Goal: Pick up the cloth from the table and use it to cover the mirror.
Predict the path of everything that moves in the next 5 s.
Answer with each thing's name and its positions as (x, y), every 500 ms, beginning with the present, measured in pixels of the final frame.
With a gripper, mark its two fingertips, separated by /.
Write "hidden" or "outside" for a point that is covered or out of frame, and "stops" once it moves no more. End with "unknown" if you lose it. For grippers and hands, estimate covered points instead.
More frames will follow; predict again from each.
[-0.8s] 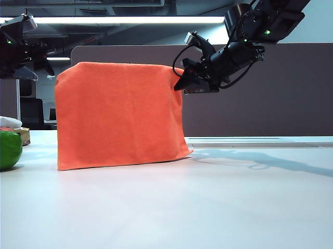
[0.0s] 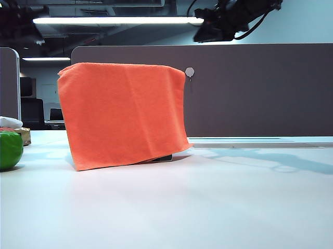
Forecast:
robot's left gripper: (39, 59)/(48, 58) (20, 9)/(20, 9) outside outside outside outside outside outside outside outside outside
robot's right gripper: (184, 54)/(191, 57) outside outside outside outside outside outside outside outside outside outside

